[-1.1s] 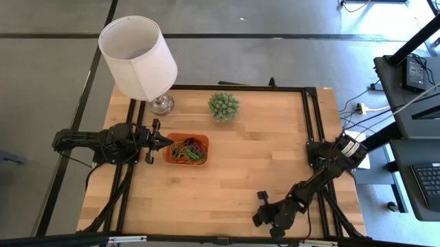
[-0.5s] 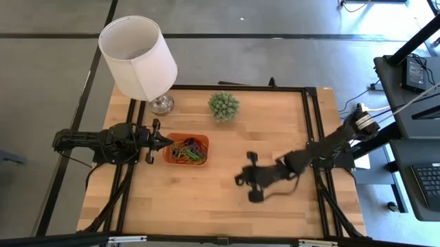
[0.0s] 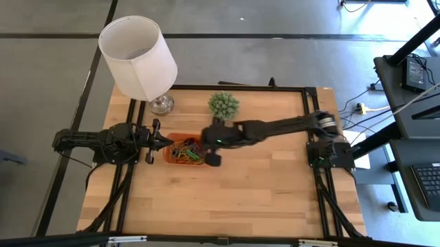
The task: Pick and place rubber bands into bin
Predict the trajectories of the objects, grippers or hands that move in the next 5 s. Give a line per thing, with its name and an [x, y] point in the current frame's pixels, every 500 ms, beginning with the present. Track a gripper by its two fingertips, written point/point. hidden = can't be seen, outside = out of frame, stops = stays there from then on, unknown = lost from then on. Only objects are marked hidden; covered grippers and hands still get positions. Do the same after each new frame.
robot's right gripper: [203, 144]/[203, 144] [197, 146]/[197, 146] [198, 148]/[199, 146] [196, 147]/[198, 140] [195, 148]/[197, 142] [199, 150]/[199, 149] [210, 150]/[210, 149] [218, 152]/[218, 152] [246, 152]/[246, 151] [262, 147]/[262, 147] [269, 142]/[269, 142]

